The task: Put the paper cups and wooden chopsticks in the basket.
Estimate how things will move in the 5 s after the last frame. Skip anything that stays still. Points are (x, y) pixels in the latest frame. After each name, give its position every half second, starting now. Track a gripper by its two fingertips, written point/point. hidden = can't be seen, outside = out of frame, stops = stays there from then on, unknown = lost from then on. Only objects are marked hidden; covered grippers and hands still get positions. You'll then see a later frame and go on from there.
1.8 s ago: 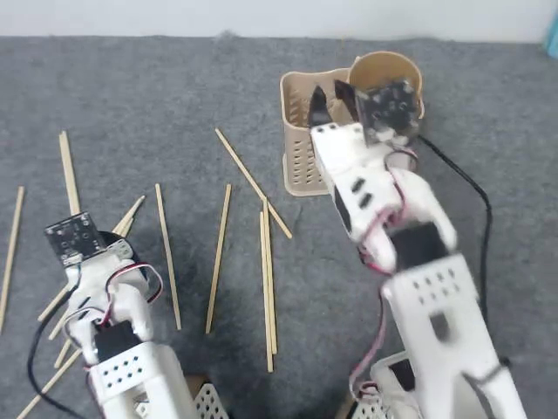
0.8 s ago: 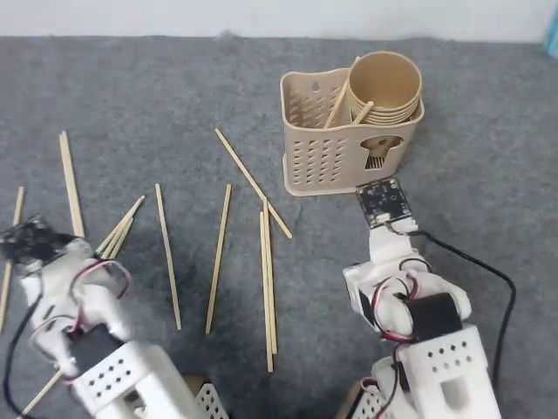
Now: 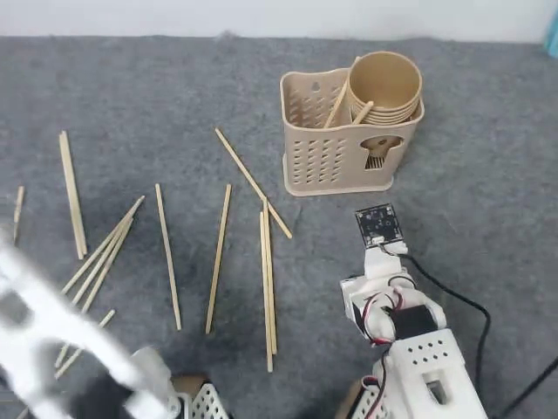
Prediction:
wooden chopstick: (10, 260) (10, 260) (10, 260) (11, 262) (12, 264) (12, 256) (11, 241) (20, 193) (40, 130) (134, 86) (266, 37)
left gripper: outside outside (5, 222)/(31, 213) (9, 222)/(27, 216) (12, 222)/(23, 219) outside outside outside (19, 93)/(27, 90) (104, 19)/(112, 18) outside

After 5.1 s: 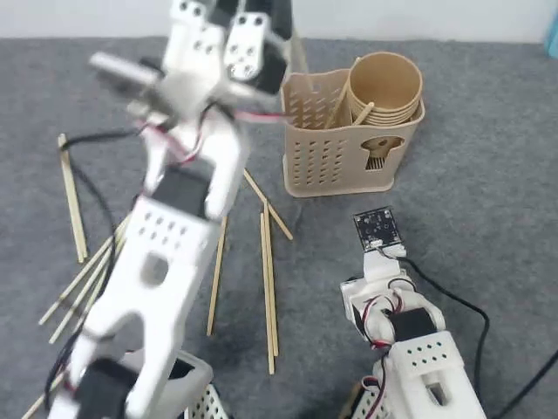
wooden chopstick: (293, 26) (310, 59) (304, 94) (299, 111) stops
wooden chopstick: (92, 259) (92, 259) (92, 259) (92, 259) (92, 259) (92, 259) (92, 259) (92, 259) (95, 261) (113, 268) (113, 268)
wooden chopstick: (91, 277) (91, 277) (91, 277) (91, 277) (91, 277) (91, 277) (91, 277) (91, 277) (92, 280) (99, 298) (99, 298)
wooden chopstick: (94, 293) (94, 293) (94, 293) (94, 293) (94, 293) (94, 293) (94, 293) (94, 293) (98, 292) (119, 285) (119, 285)
left gripper: outside (300, 10)/(310, 11) (284, 16)/(313, 17) (183, 47)/(220, 45) (33, 94)/(63, 85) (27, 139)/(54, 129) (44, 170)/(70, 160) (57, 179)/(79, 171) (71, 182)/(81, 178) (80, 185)/(87, 182) (72, 158)/(79, 155)

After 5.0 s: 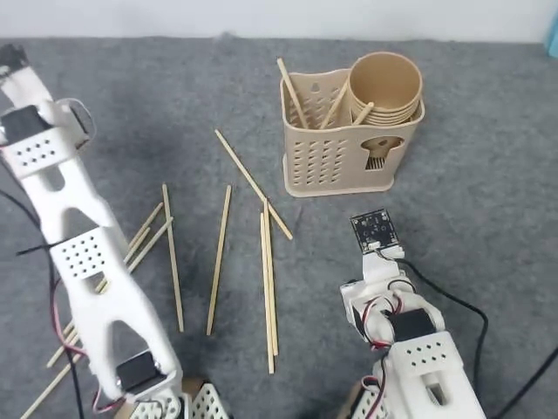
wooden chopstick: hidden (87, 146) (85, 125) (186, 74) (304, 52) (298, 58) (291, 64) (285, 70) (295, 109) stops
left gripper: (72, 158)/(79, 155) (66, 116)/(73, 112) (59, 82)/(67, 79) (164, 16)/(173, 13) outside outside outside (268, 5)/(279, 3) (245, 39)/(286, 40) (103, 177)/(115, 172) (96, 241)/(108, 239)
right gripper: (366, 293)/(378, 291) (366, 293)/(378, 291) (366, 293)/(378, 291) (366, 293)/(378, 291) (366, 293)/(378, 291) (366, 293)/(378, 290) (365, 293)/(377, 290) (364, 293)/(377, 290) (364, 293)/(377, 290) (364, 293)/(377, 290) (339, 287)/(352, 280)

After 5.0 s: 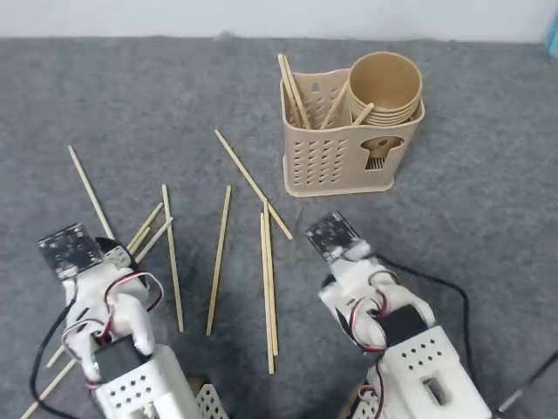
beige plastic basket: (349, 133) (348, 130) (347, 127) (346, 124) stops
wooden chopstick: (301, 109) (301, 104) (301, 98) (301, 93) (302, 88) (302, 90) (303, 91) (303, 91) hidden hidden hidden
wooden chopstick: (295, 109) (294, 103) (294, 97) (294, 91) (295, 86) (294, 88) (294, 89) (294, 89) hidden hidden hidden
wooden chopstick: (254, 183) hidden hidden hidden (249, 187) (233, 178) (206, 133) (225, 122) (257, 122) hidden hidden
wooden chopstick: (270, 277) (270, 277) (270, 277) (270, 277) (270, 277) (257, 281) (251, 282) stops
left gripper: (96, 241)/(108, 239) (92, 243)/(104, 241) (88, 244)/(100, 243) (85, 246)/(96, 244) (85, 246)/(96, 244) (85, 246)/(96, 244) (90, 242)/(101, 241) (96, 243)/(107, 241) (104, 249)/(116, 246) (106, 257)/(119, 251) (106, 257)/(119, 251)
right gripper: (339, 287)/(352, 280) (305, 253)/(321, 244) (271, 219)/(289, 208) (237, 185)/(257, 172) (242, 187)/(251, 180) (228, 179)/(234, 173) (204, 137)/(211, 130) (213, 112)/(222, 107) (250, 68)/(260, 64) (283, 3)/(294, 0) (300, 24)/(317, 21)

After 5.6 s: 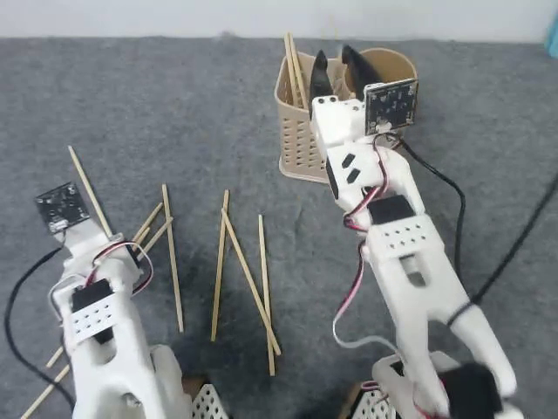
wooden chopstick: (95, 203) (95, 203) (95, 203) (95, 203) (95, 203) (95, 203) hidden hidden (141, 105) (248, 57) hidden
left gripper: (106, 257)/(119, 251) (97, 251)/(115, 244) (83, 239)/(105, 230) (58, 205)/(84, 194) (63, 184)/(88, 175) (74, 182)/(90, 175) (78, 167)/(85, 163) (51, 133)/(58, 129) (130, 55)/(138, 54) outside outside
right gripper: (321, 51)/(345, 45) (344, 151)/(370, 145) (361, 240)/(387, 234) (359, 279)/(376, 274) (357, 292)/(371, 286) stops

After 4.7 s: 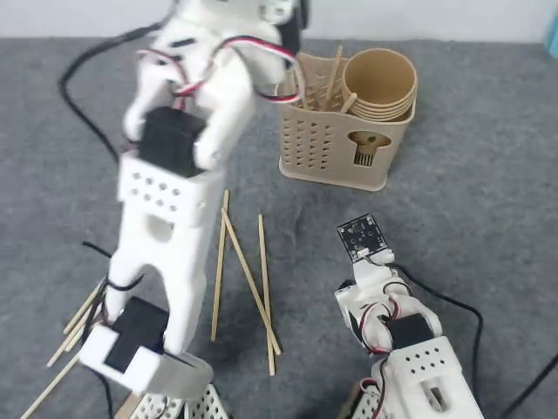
wooden chopstick: (294, 42) hidden hidden (289, 91) stops
wooden chopstick: (119, 285) (119, 285) (119, 285) (119, 285) (119, 285) (119, 285) (119, 285) (119, 285) (115, 283) (109, 281) (106, 279)
left gripper: outside outside (286, 0)/(296, 0) (281, 3)/(315, 3) (208, 23)/(242, 21) (141, 147)/(170, 143) (95, 248)/(120, 241) (78, 313)/(101, 304) (80, 328)/(98, 321) (86, 330)/(98, 326) (90, 332)/(98, 330)

